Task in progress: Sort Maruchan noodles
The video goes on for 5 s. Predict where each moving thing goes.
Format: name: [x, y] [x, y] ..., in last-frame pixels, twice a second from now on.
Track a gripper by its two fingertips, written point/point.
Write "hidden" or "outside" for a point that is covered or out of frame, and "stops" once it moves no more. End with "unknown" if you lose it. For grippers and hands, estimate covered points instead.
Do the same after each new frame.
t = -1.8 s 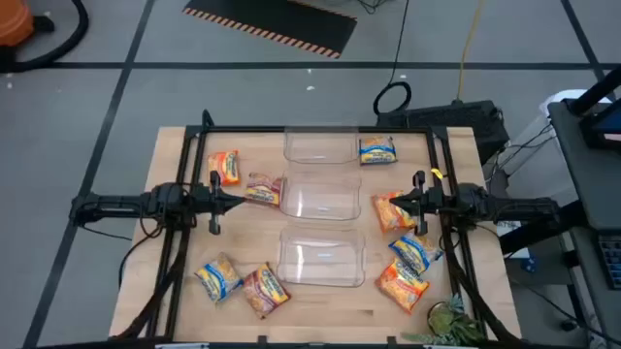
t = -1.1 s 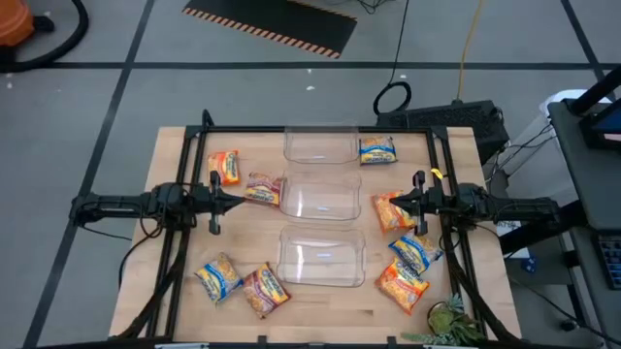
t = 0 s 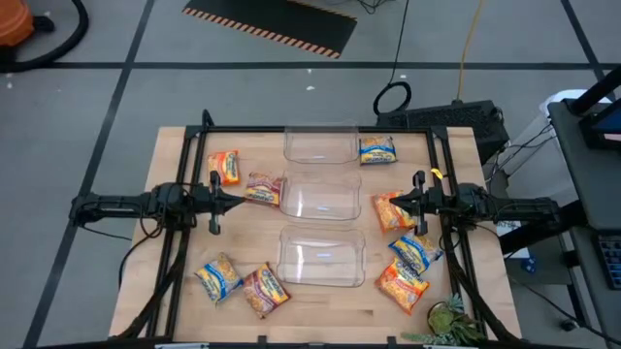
robot's right gripper: [390, 201]/[390, 201] [390, 201]/[390, 201] [390, 201]/[390, 201] [390, 201]/[390, 201] [390, 201]/[390, 201] [390, 201]/[390, 201] [390, 201]/[390, 201] [385, 206]/[385, 206] [380, 200]/[380, 200] [373, 189]/[373, 189] [368, 195]/[368, 195]

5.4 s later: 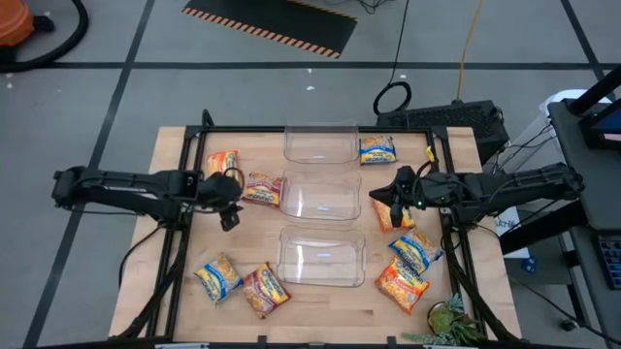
maroon noodle packet: [264, 189] [264, 189] [264, 189] [260, 184] [257, 178] [253, 173] [264, 145] [285, 128] [296, 123] [300, 124] [302, 128]
robot's left gripper: [239, 200]/[242, 209] [238, 197]/[243, 209] [239, 191]/[245, 203] [244, 190]/[247, 202] [247, 194]/[247, 194] [243, 163]/[243, 164] [253, 140]/[253, 140] [268, 117]/[269, 118] [292, 112]/[292, 112] [293, 117]/[294, 117] [288, 121]/[290, 122]

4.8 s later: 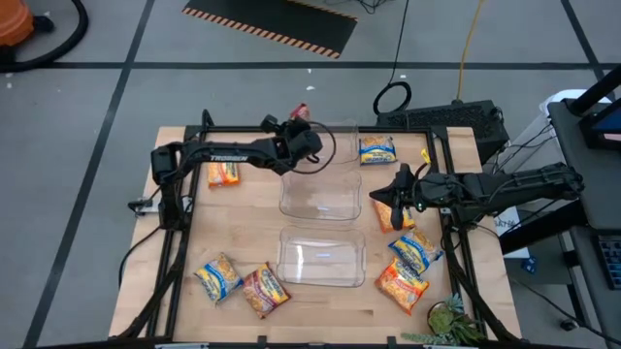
maroon noodle packet: [302, 124] [306, 136] [319, 152] stops
robot's left gripper: [290, 120]/[290, 121] [290, 124]/[294, 127] [292, 133]/[298, 139] [283, 158]/[288, 167] [277, 199]/[280, 209] [274, 198]/[277, 207] [275, 197]/[278, 207] [277, 195]/[280, 204] stops
robot's right gripper: [370, 195]/[370, 195] [370, 195]/[370, 195] [370, 195]/[370, 195] [370, 195]/[370, 195] [374, 194]/[374, 194] [402, 185]/[402, 185] [398, 192]/[406, 189] [394, 192]/[403, 189] [389, 197]/[398, 195] [389, 194]/[389, 194] [380, 185]/[380, 185]

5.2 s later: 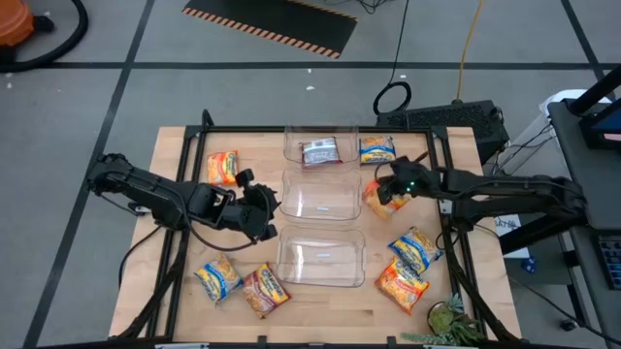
orange noodle packet: [385, 197] [376, 180] [359, 173] [337, 198] [337, 201] [337, 205] [331, 201] [324, 198] stops
robot's left gripper: [277, 192]/[281, 202] [273, 196]/[277, 205] [273, 202]/[277, 211] [273, 209]/[276, 219] [273, 205]/[276, 215] [274, 204]/[276, 214] [273, 204]/[277, 214] [273, 207]/[276, 216] [243, 228]/[247, 237] [219, 260]/[222, 270] [211, 288]/[213, 298]
robot's right gripper: [378, 178]/[378, 178] [377, 166]/[377, 166] [367, 160]/[367, 160] [341, 182]/[341, 182] [334, 190]/[334, 190] [335, 192]/[336, 191] [333, 190]/[335, 185] [340, 186]/[341, 179] [349, 186]/[351, 178] [357, 190]/[357, 182] [362, 198]/[362, 190]

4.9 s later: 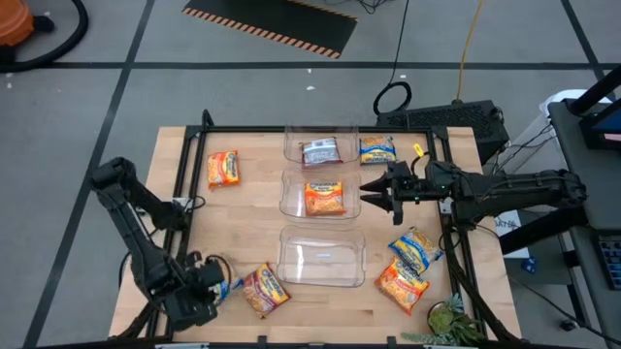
blue noodle packet: [218, 278] [218, 278] [218, 277] [219, 272] [225, 267] [233, 259] [240, 248] [252, 241] [279, 245] [299, 245] [310, 240]
robot's left gripper: [214, 286]/[217, 296] [207, 288]/[210, 297] [196, 272]/[200, 291] [198, 269]/[200, 287] [203, 272]/[204, 278] [204, 252]/[204, 252] [220, 237]/[220, 237] [237, 221]/[237, 221] [272, 221]/[272, 221] [291, 224]/[291, 224] [298, 224]/[300, 229]

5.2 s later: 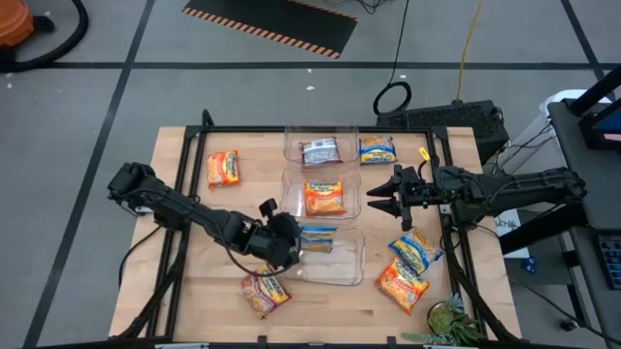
blue noodle packet: [376, 149] [376, 149] [376, 149] [376, 149] [376, 149] [376, 149] [376, 149] [376, 149] [375, 153] [371, 165] [367, 177]
robot's left gripper: [298, 223]/[301, 231] [298, 226]/[301, 234] [299, 230]/[301, 238] [303, 231]/[306, 239] [303, 236]/[306, 245] [302, 239]/[304, 248] [302, 241]/[304, 250] [301, 241]/[304, 250] [301, 241]/[303, 250] [301, 236]/[303, 244] [302, 228]/[304, 237]
robot's right gripper: [368, 203]/[367, 194] [368, 203]/[367, 194] [371, 182]/[374, 174] [387, 158]/[395, 153] [393, 157]/[401, 153] [390, 164]/[401, 156] [388, 164]/[399, 156] [386, 164]/[391, 160] [384, 166]/[384, 166] [387, 162]/[387, 162] [375, 174]/[375, 174]

